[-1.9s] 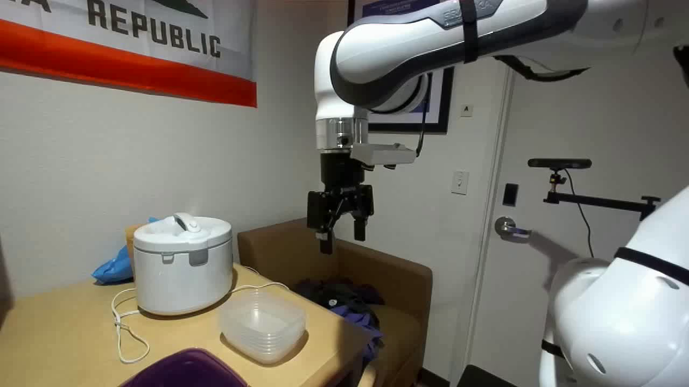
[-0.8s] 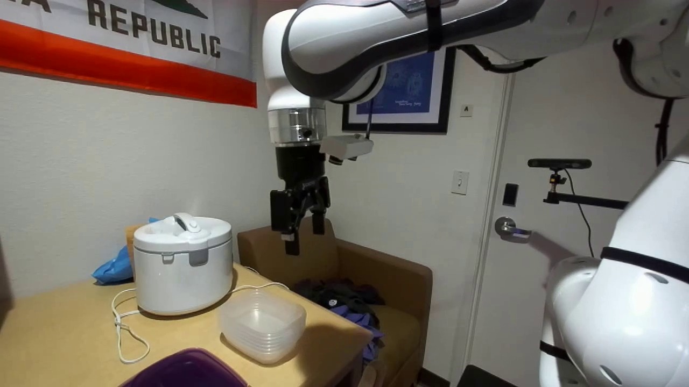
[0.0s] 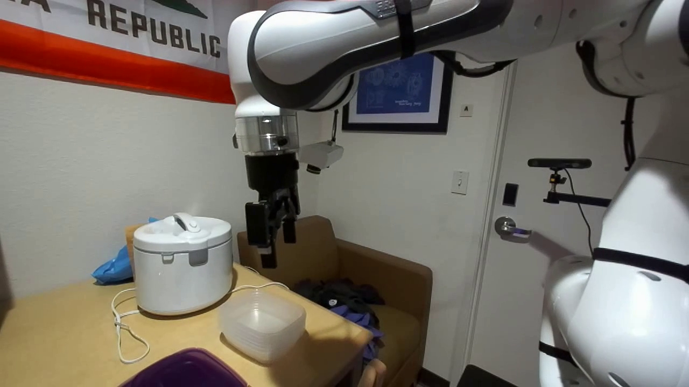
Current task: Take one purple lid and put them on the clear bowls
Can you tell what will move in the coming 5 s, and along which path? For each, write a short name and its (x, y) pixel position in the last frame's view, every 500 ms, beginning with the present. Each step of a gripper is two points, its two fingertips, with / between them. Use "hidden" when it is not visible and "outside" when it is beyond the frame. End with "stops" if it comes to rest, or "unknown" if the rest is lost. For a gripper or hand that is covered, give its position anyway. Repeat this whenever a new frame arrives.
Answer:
gripper: (287, 244)/(269, 266) (253, 292)/(234, 317) (246, 314)/(225, 342) (237, 330)/(208, 354) outside outside (265, 379)/outside (274, 371)/(236, 383) (268, 364)/(230, 375) (261, 359)/(224, 372) (248, 358)/(211, 369)

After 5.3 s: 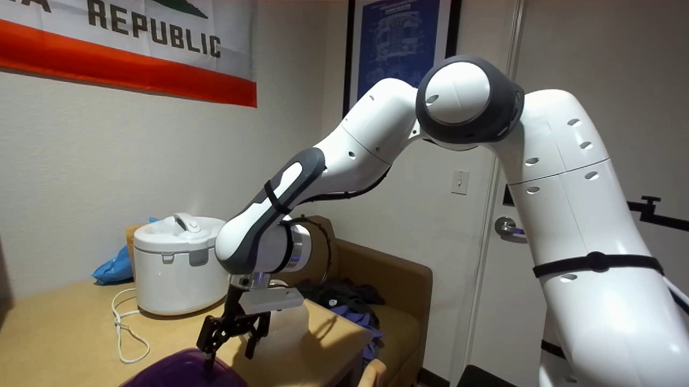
purple lid: (183, 384) (183, 384) (183, 384) (182, 384) (178, 381) (173, 377) (169, 375) (163, 373) (160, 372) stops
stack of purple lids: (183, 386) (183, 386) (183, 386) (182, 386) (178, 384) (173, 381) (168, 379) (163, 378) (160, 377) stops
gripper: (248, 356)/(211, 368) (251, 358)/(213, 374) (251, 351)/(212, 372) (256, 363)/(219, 384) (255, 385)/outside outside outside outside (238, 382)/outside outside (229, 384)/(198, 378)

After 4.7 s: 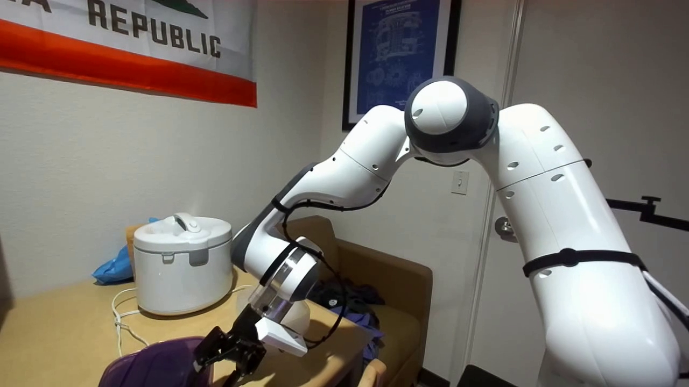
gripper: outside/(194, 384) (230, 380)/(199, 373) (221, 365)/(190, 361) (214, 366)/(182, 365) (218, 368)/(185, 368) (220, 365)/(186, 365) (217, 361)/(184, 362) (216, 362)/(182, 367) (214, 361)/(180, 359) (211, 367)/(177, 362) (199, 376)/(183, 373)

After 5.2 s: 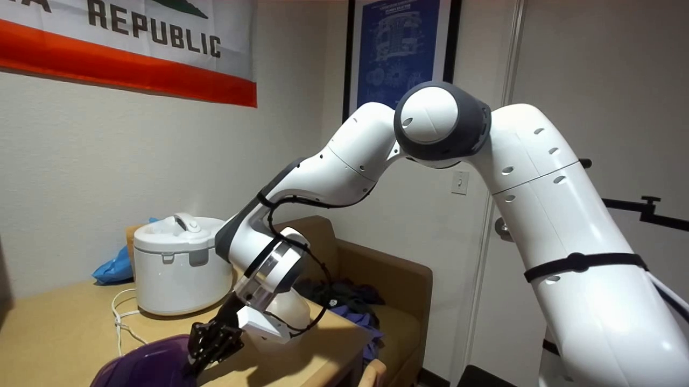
purple lid: (149, 371) (150, 369) (160, 364) (183, 355) (208, 343) (232, 321) (254, 288) (270, 263) (278, 263) (301, 261) (323, 259)
gripper: (196, 375)/(187, 374) (195, 373)/(192, 372) (203, 362)/(199, 361) (215, 348)/(212, 348) (237, 330)/(234, 329) (261, 309)/(258, 309) (280, 282)/(277, 281) (298, 260)/(295, 258) (302, 262)/(299, 261) (329, 259)/(326, 259) (350, 257)/(348, 257)

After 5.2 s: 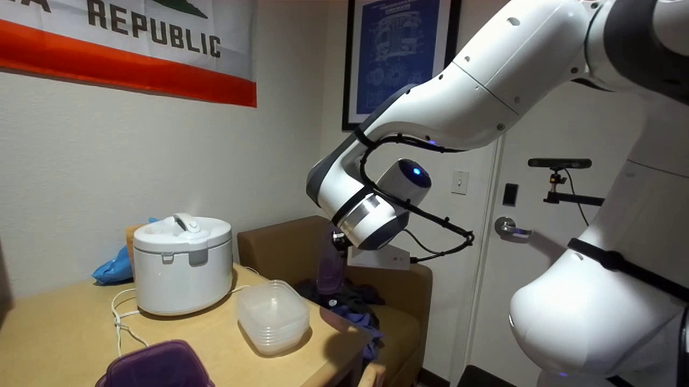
purple lid: (332, 258) (305, 256) (279, 254) (268, 262) (272, 280) (273, 284) (274, 280) (278, 280) (285, 274) (280, 279) (274, 288)
gripper: (348, 254)/(345, 254) (309, 249)/(306, 249) (291, 246)/(288, 246) (290, 255)/(288, 254) (299, 277)/(296, 276) (302, 274)/(300, 273) (300, 273)/(299, 272) (305, 274)/(304, 272) (314, 268)/(313, 266) (305, 268)/(305, 266) (296, 282)/(295, 280)

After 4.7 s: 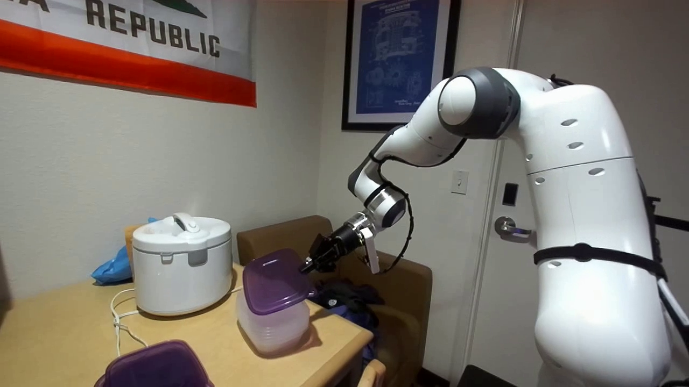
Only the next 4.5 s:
purple lid: (277, 282) (273, 291) (277, 296) stops
gripper: (302, 274)/(301, 272) (295, 285)/(294, 282) (300, 296)/(299, 294) (308, 300)/(307, 297) (305, 296)/(304, 294) (305, 300)/(300, 287) (315, 301)/(303, 279) (330, 286)/(316, 267) (319, 273)/(303, 255) (288, 274)/(269, 259)

